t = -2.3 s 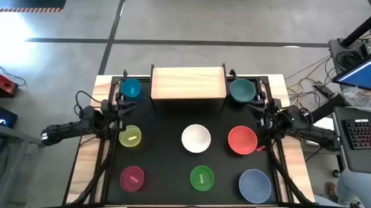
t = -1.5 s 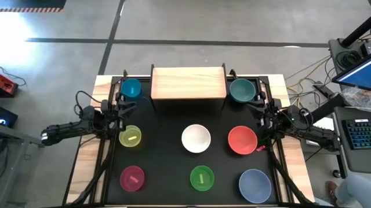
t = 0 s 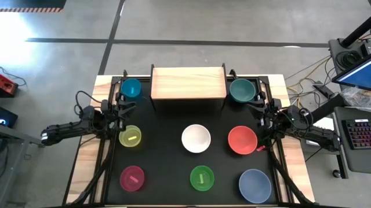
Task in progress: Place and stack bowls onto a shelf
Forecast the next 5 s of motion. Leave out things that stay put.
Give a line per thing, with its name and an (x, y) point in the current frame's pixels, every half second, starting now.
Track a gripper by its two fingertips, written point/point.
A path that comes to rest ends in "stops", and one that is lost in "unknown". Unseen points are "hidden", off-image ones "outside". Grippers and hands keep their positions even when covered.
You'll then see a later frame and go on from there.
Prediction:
left gripper: (136, 103)/(136, 106) (136, 103)/(136, 106) (136, 103)/(136, 106) (136, 103)/(136, 106) (136, 103)/(136, 106) (136, 103)/(136, 106) (136, 103)/(136, 106) (136, 103)/(136, 106) (136, 101)/(136, 104) (135, 97)/(135, 100) (135, 93)/(135, 96)

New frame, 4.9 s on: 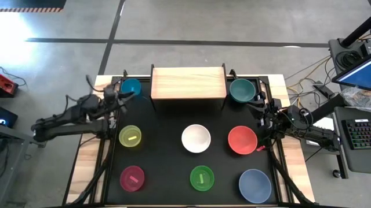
blue translucent plastic bowl: (131, 88) (131, 88) (131, 88) (131, 88) (131, 88) (131, 88) (131, 89) (130, 89) (129, 90) (129, 79) (137, 71)
left gripper: (134, 93)/(135, 96) (137, 92)/(137, 95) (140, 90)/(139, 93) (142, 89)/(139, 92) (142, 88)/(137, 92) (142, 87)/(136, 92) (142, 87)/(134, 93) (140, 88)/(133, 93) (137, 92)/(135, 94) (137, 81)/(135, 82) (144, 73)/(142, 75)

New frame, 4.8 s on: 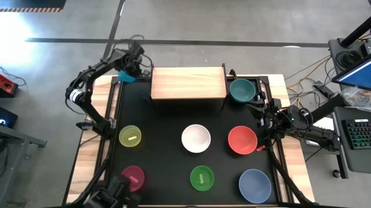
blue translucent plastic bowl: (129, 72) (148, 68) (163, 72) (168, 83) (172, 85) (170, 83) stops
left gripper: (137, 74)/(135, 76) (154, 73)/(152, 74) (167, 78)/(165, 79) (172, 88)/(170, 89) (176, 91)/(174, 92) (176, 88)/(170, 91) (177, 87)/(168, 90) (178, 109)/(170, 113) (179, 131)/(171, 136) (184, 150)/(175, 156) (193, 168)/(184, 174)
right gripper: (246, 102)/(246, 105) (246, 102)/(246, 105) (246, 102)/(246, 105) (246, 102)/(246, 105) (246, 102)/(246, 105) (246, 102)/(246, 105) (249, 101)/(248, 103) (244, 102)/(243, 105) (239, 104)/(238, 106) (236, 114)/(237, 117) (235, 134)/(235, 136)

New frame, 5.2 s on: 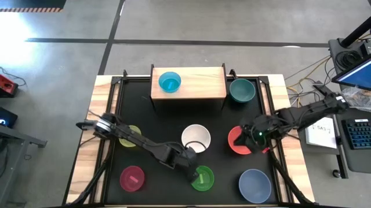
green translucent plastic bowl: (202, 178) (203, 178) (203, 179) (202, 180) (201, 176) (193, 131) (176, 83) (170, 77) (168, 78) stops
left gripper: (198, 174)/(190, 181) (201, 179)/(193, 185) (200, 180)/(194, 184) (197, 184)/(194, 185) (196, 179)/(194, 180) (191, 135)/(188, 136) (174, 87)/(171, 87) (167, 76)/(165, 77) stops
right gripper: (234, 142)/(235, 144) (234, 147)/(236, 150) (235, 150)/(236, 152) (235, 150)/(236, 152) (235, 148)/(236, 151) (236, 144)/(236, 146) stops

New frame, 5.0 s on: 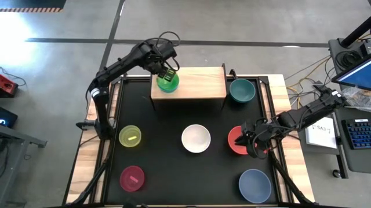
pink translucent plastic bowl: (132, 179) (132, 179) (132, 179) (132, 179) (132, 179) (132, 179) (132, 179) (132, 179) (144, 176) (176, 176) (202, 183)
left gripper: (165, 77)/(162, 77) (167, 77)/(161, 77) (169, 89)/(159, 89) (164, 123)/(155, 126) (153, 163)/(144, 168) (143, 180)/(133, 187) (142, 181)/(133, 188) (140, 182)/(134, 186) (146, 182)/(144, 184) (172, 180)/(171, 182) (195, 183)/(194, 185)
right gripper: (235, 142)/(235, 144) (235, 142)/(235, 144) (235, 142)/(235, 144) (234, 142)/(235, 144) (233, 142)/(234, 144) (232, 142)/(233, 145) (231, 144)/(232, 147) (230, 144)/(231, 147) (230, 146)/(232, 150) (227, 154)/(232, 160) (222, 162)/(229, 172)

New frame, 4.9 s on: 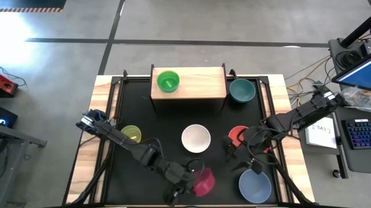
pink translucent plastic bowl: (202, 182) (205, 185) (210, 180) (212, 176) (216, 177) (217, 173) (212, 156) (204, 135) (190, 100) (180, 88) (171, 75)
left gripper: (195, 183)/(194, 185) (197, 185)/(195, 188) (200, 179)/(199, 182) (202, 175)/(201, 177) (205, 174)/(203, 178) (205, 166)/(201, 176) (194, 154)/(191, 166) (184, 145)/(181, 158) (178, 149)/(174, 162) (172, 158)/(167, 170) (167, 167)/(160, 178)
right gripper: (223, 161)/(231, 171) (216, 167)/(222, 176) (218, 172)/(224, 182) (220, 172)/(224, 182) (222, 174)/(224, 178) (222, 171)/(223, 174) (218, 156)/(218, 158) (211, 136)/(211, 138) (196, 104)/(197, 106) (184, 93)/(185, 95) (173, 82)/(173, 84)

